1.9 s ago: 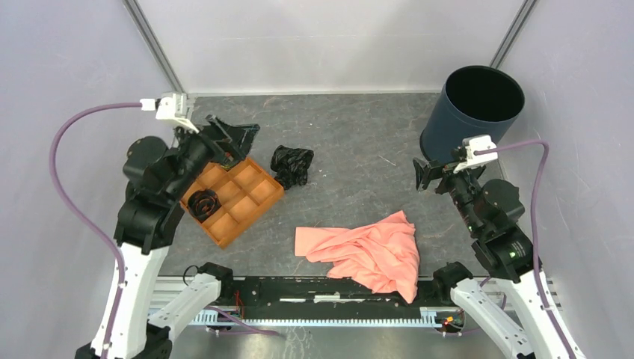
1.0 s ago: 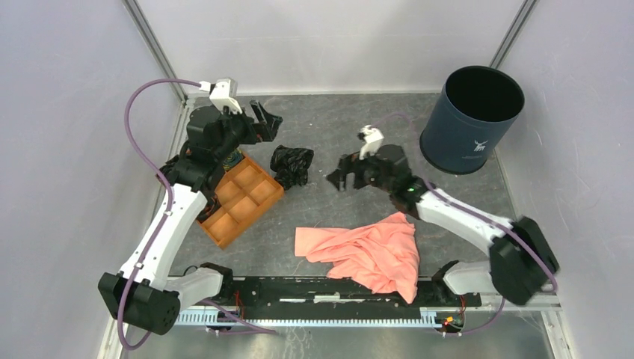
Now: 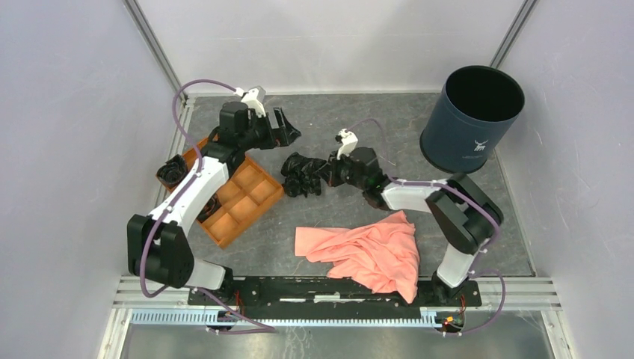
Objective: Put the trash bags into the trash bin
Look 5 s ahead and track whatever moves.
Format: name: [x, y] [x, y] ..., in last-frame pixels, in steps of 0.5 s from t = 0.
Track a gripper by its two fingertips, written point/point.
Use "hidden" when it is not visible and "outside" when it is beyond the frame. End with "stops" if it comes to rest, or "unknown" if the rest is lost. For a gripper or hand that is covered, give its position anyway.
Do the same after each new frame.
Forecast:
black trash bag: [304, 175] [324, 170] [344, 166] [355, 156] [354, 155] [350, 151] [347, 147] [348, 144] [352, 150] [345, 166] [342, 169]
robot's left gripper: [279, 136]/[300, 134] [317, 156]/[333, 154] [325, 155]/[340, 158] [333, 160]/[346, 164] [339, 165]/[341, 166] [321, 149]/[321, 149] [319, 152]/[319, 152] [324, 150]/[324, 150] [302, 148]/[320, 145] [316, 143]/[335, 149] [313, 143]/[330, 149]
robot's right gripper: [318, 171]/[318, 171] [345, 165]/[345, 165] [357, 150]/[357, 150] [366, 136]/[366, 136] [365, 134]/[365, 134] [374, 142]/[387, 139] [373, 166]/[392, 155] [365, 162]/[379, 153] [370, 150]/[370, 150] [347, 165]/[347, 165] [345, 167]/[345, 167]

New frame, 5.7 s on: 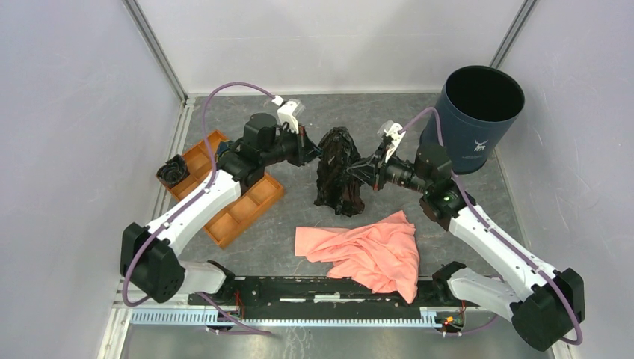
black trash bag: [339, 173] [330, 174] [320, 175] [317, 176] [314, 176] [334, 166] [349, 167] [351, 166] [351, 166] [349, 158] [337, 120]
robot's left gripper: [322, 151]/[322, 151] [307, 139]/[307, 139] [309, 142]/[309, 142] [311, 142]/[311, 142] [310, 144]/[310, 144] [294, 138]/[315, 146] [306, 154]/[321, 154] [307, 163]/[309, 162] [311, 174]/[316, 168] [321, 165]/[321, 165] [292, 113]/[292, 113]
robot's right gripper: [348, 168]/[348, 168] [334, 197]/[343, 182] [336, 161]/[350, 143] [322, 172]/[338, 150] [309, 169]/[327, 153] [370, 149]/[370, 149] [388, 163]/[388, 163] [391, 162]/[391, 162] [388, 161]/[388, 161] [387, 162]/[387, 162] [383, 123]/[383, 123]

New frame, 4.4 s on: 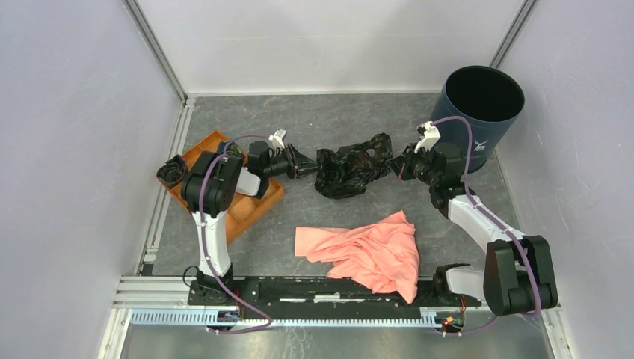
black trash bag: [352, 167] [340, 128] [335, 57] [325, 73] [314, 99] [323, 153] [319, 174] [318, 178] stops
robot's left gripper: [320, 167]/[321, 165] [299, 140]/[299, 140] [244, 68]/[244, 68] [275, 182]/[275, 182] [268, 158]/[268, 158] [257, 153]/[257, 153] [257, 151]/[257, 151] [251, 149]/[251, 149] [261, 158]/[261, 158] [260, 157]/[260, 157] [256, 144]/[256, 144]
robot's right gripper: [387, 162]/[387, 162] [387, 151]/[387, 151] [419, 82]/[419, 82] [360, 175]/[360, 175] [360, 149]/[360, 149] [354, 159]/[354, 159] [364, 197]/[367, 196] [371, 132]/[399, 118] [427, 77]/[460, 74] [431, 94]/[460, 91] [435, 96]/[443, 94]

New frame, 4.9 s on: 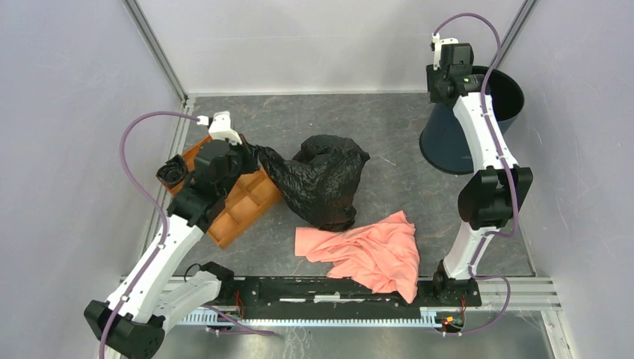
black trash bag: [320, 182] [283, 161] [241, 160] [224, 164] [235, 156] [245, 150] [248, 151] [264, 150] [267, 152] [269, 154] [269, 160]
dark blue trash bin: [472, 120] [441, 116] [367, 146] [359, 149] stops
robot's left gripper: [257, 147]/[257, 147] [223, 119]/[223, 119] [203, 115]/[203, 115] [226, 106]/[226, 106] [231, 96]/[231, 96] [244, 85]/[244, 85] [240, 85]/[240, 85] [229, 92]/[229, 92] [226, 130]/[256, 129] [237, 151]/[255, 144] [260, 137]/[272, 121]
robot's right gripper: [433, 96]/[443, 94] [405, 104]/[405, 104] [343, 148]/[343, 148] [319, 150]/[334, 131] [275, 145]/[295, 123] [239, 155]/[269, 136] [261, 145]/[264, 142] [283, 113]/[283, 113] [271, 122]/[271, 122] [275, 119]/[275, 119] [285, 132]/[285, 132]

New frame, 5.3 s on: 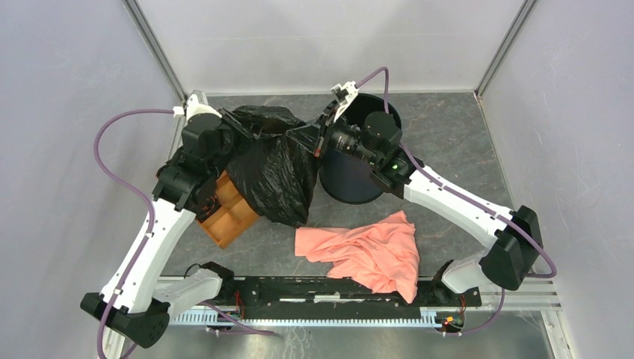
black trash bag: [269, 164] [268, 159] [269, 145] [277, 136] [288, 130] [295, 127] [295, 121] [320, 111] [344, 101] [355, 102] [351, 101]
robot's left gripper: [258, 125]/[261, 123] [226, 136]/[226, 136] [201, 132]/[216, 130] [228, 155]/[250, 153] [214, 192]/[229, 186] [266, 192]/[275, 189] [268, 147]/[268, 147] [266, 53]/[266, 53] outside outside [354, 9]/[354, 9]
robot's right gripper: [287, 131]/[288, 131] [294, 109]/[294, 109] [290, 67]/[290, 67] [296, 53]/[296, 53] [305, 46]/[305, 46] [307, 43]/[307, 43] [316, 42]/[316, 42] [430, 41]/[430, 41] [434, 72]/[434, 72] [417, 56]/[421, 54] [391, 41]/[393, 40]

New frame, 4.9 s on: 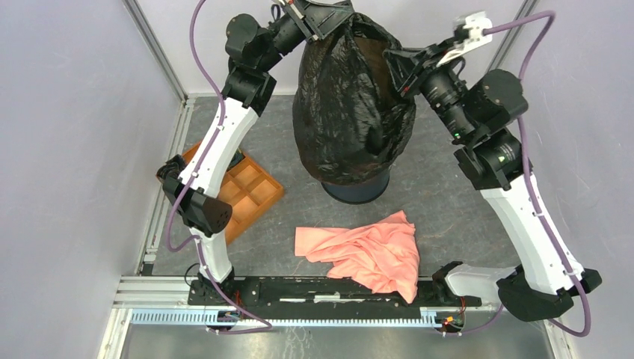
black trash bag: [353, 101] [339, 102] [343, 102] [352, 105] [354, 104] [361, 98] [368, 91] [366, 91] [364, 94] [363, 100] [363, 105]
robot's left gripper: [353, 8]/[353, 8] [363, 13]/[363, 13] [377, 14]/[377, 14] [369, 17]/[369, 17] [371, 15]/[371, 15] [364, 23]/[375, 21] [292, 75]/[317, 85] [332, 143]/[347, 149] [343, 135]/[360, 138] [282, 106]/[302, 106] [312, 53]/[323, 44]
robot's right gripper: [387, 48]/[391, 47] [358, 39]/[371, 35] [331, 58]/[357, 49] [361, 55]/[384, 49] [343, 62]/[379, 56] [364, 76]/[364, 76] [386, 49]/[386, 49] [363, 55]/[363, 55] [349, 80]/[349, 80] [355, 93]/[355, 93] [347, 105]/[347, 105]

